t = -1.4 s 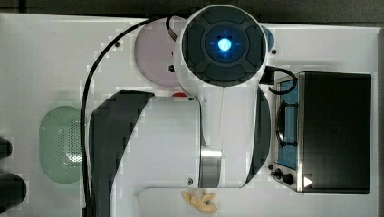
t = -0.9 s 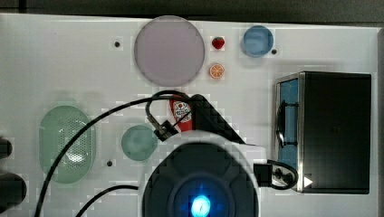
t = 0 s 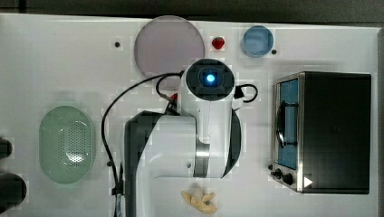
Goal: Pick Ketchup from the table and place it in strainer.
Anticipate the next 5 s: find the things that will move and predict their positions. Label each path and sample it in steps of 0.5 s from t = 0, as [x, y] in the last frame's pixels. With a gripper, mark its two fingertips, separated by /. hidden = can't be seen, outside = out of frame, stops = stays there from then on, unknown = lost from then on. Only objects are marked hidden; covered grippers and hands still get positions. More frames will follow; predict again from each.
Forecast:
red ketchup bottle: [183, 117] [183, 117] hidden [184, 117] [188, 114] hidden hidden [130, 110] [112, 117] [90, 126] [74, 135]
gripper: [208, 131]/[178, 118] [207, 114]/[177, 114] [198, 112]/[172, 117] [196, 125]/[173, 129] [195, 123]/[179, 126] [197, 128]/[179, 131] [197, 115]/[172, 117] [143, 119]/[116, 119] [86, 143]/[62, 144] [60, 147]/[37, 147] [69, 146]/[41, 142]

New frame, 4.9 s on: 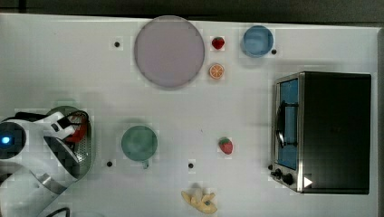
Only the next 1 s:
red ketchup bottle: [74, 133] [74, 140] [74, 141]
gripper: [68, 146]/[42, 142] [71, 143]/[41, 139] [94, 128]/[62, 119]

